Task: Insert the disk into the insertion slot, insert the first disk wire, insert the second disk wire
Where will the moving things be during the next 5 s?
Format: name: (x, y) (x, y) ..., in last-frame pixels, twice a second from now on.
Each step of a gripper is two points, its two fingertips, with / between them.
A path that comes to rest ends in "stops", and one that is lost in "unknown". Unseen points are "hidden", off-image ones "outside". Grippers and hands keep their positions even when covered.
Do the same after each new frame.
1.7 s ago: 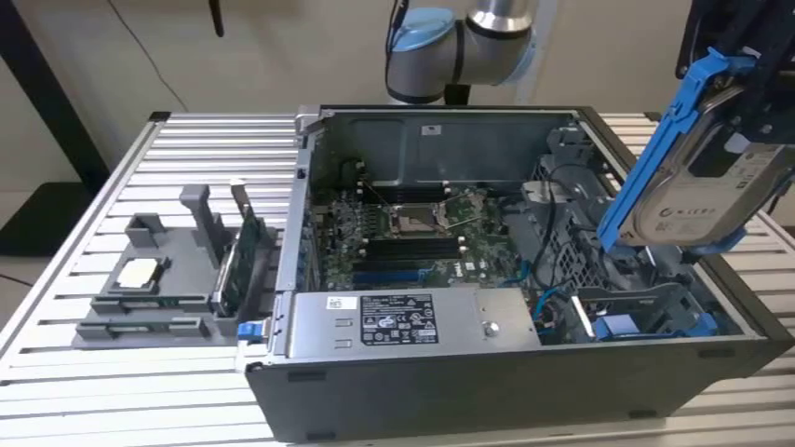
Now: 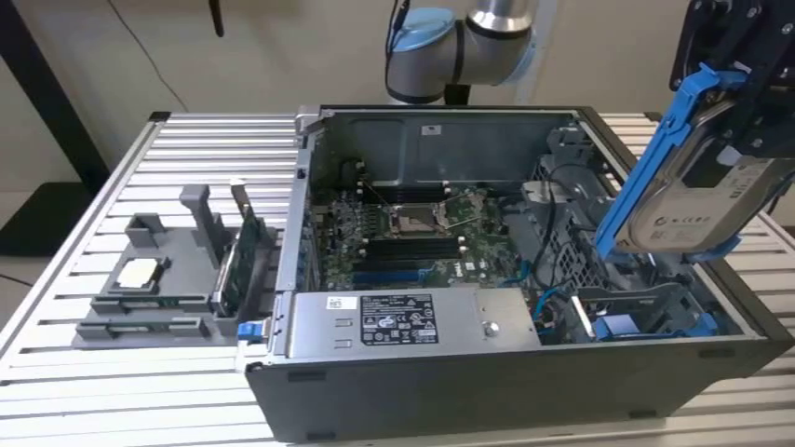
hard disk in blue caddy: (709, 175) (708, 178) (707, 181) (706, 183) (705, 185) (704, 187) (703, 189) (702, 191) stops
gripper: (677, 163)/(696, 183) (675, 166)/(694, 185) (674, 169)/(692, 188) (673, 170)/(691, 190) (672, 171)/(691, 191) (671, 173)/(690, 193) (670, 175)/(688, 195) (669, 177)/(687, 197) stops

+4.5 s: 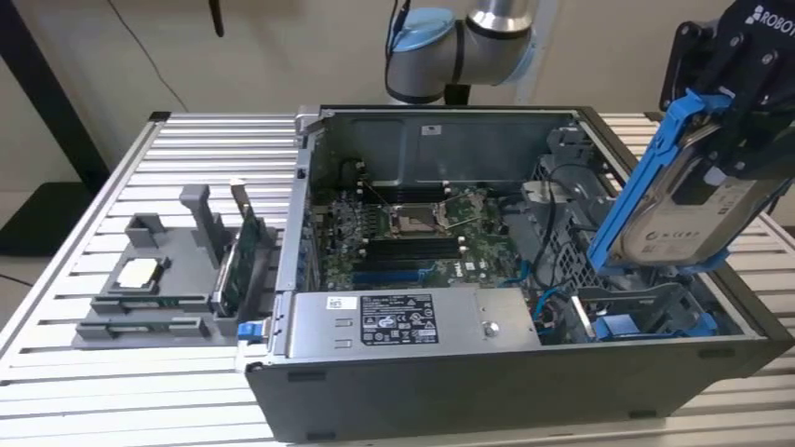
hard disk in blue caddy: (701, 194) (700, 195) (699, 197) (699, 197) (698, 199) (697, 199) (696, 200) (696, 201) (694, 204) (692, 207) (690, 210)
gripper: (667, 180)/(685, 199) (666, 181)/(684, 201) (665, 183)/(683, 202) (665, 184)/(682, 203) (664, 185)/(681, 204) (663, 186)/(681, 206) (663, 187)/(680, 207) (662, 188)/(679, 207) (661, 189)/(678, 209) (659, 193)/(676, 212) (657, 196)/(673, 216)

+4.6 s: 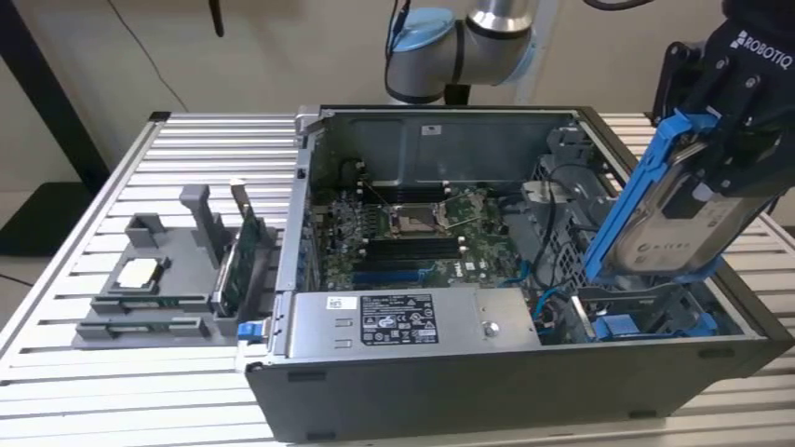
hard disk in blue caddy: (692, 207) (690, 210) (688, 213) (687, 214) (687, 215) (686, 216) (685, 219) (683, 222) (682, 225) (679, 231) (675, 237)
gripper: (659, 193)/(675, 213) (656, 197)/(673, 216) (654, 200)/(671, 219) (653, 202)/(669, 222) (652, 203)/(668, 223) (652, 203)/(668, 223) (652, 204)/(669, 224) (655, 206)/(671, 226) (656, 212)/(672, 231) (655, 219)/(670, 239) (653, 226)/(669, 245)

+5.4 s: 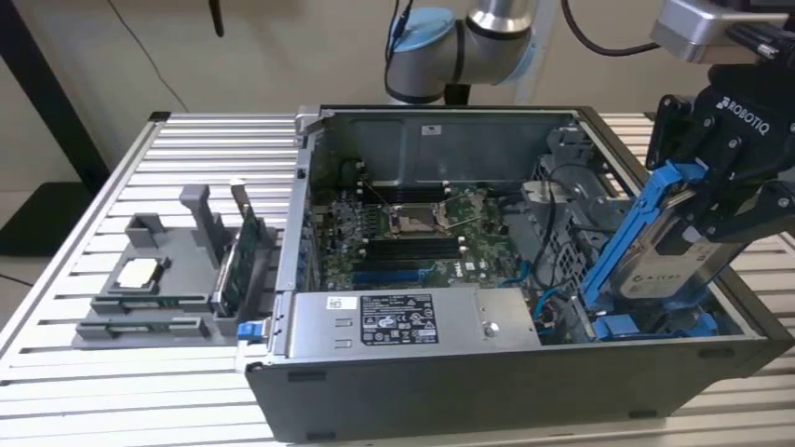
hard disk in blue caddy: (672, 242) (668, 248) (665, 253) (662, 259) (658, 263) (658, 264) (658, 264) (653, 272) (627, 311) (621, 322) (620, 324)
gripper: (652, 229)/(667, 249) (649, 234)/(664, 254) (645, 240)/(659, 260) (640, 248)/(654, 267) (638, 253)/(651, 273) (637, 254)/(651, 274) (637, 254)/(651, 274) (637, 254)/(651, 274) (637, 253)/(652, 274) stops

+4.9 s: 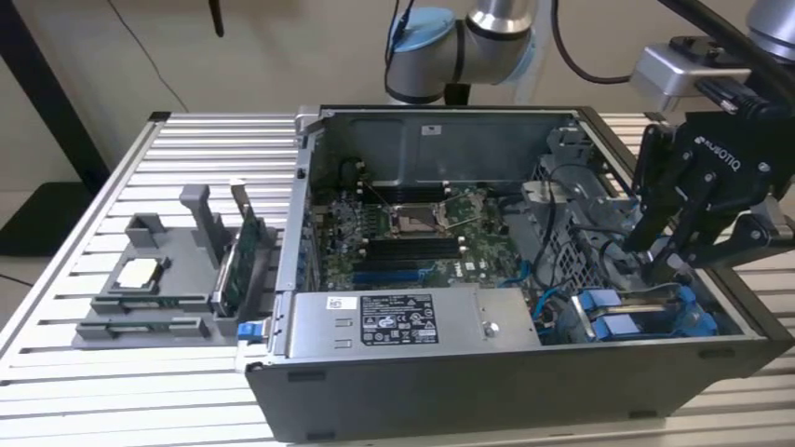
gripper: (636, 248)/(656, 275) (638, 246)/(657, 273) (638, 246)/(657, 273) (639, 242)/(658, 269) (636, 238)/(655, 264) (633, 233)/(651, 259) (632, 232)/(652, 257) (630, 231)/(651, 256) (625, 227)/(645, 252) stops

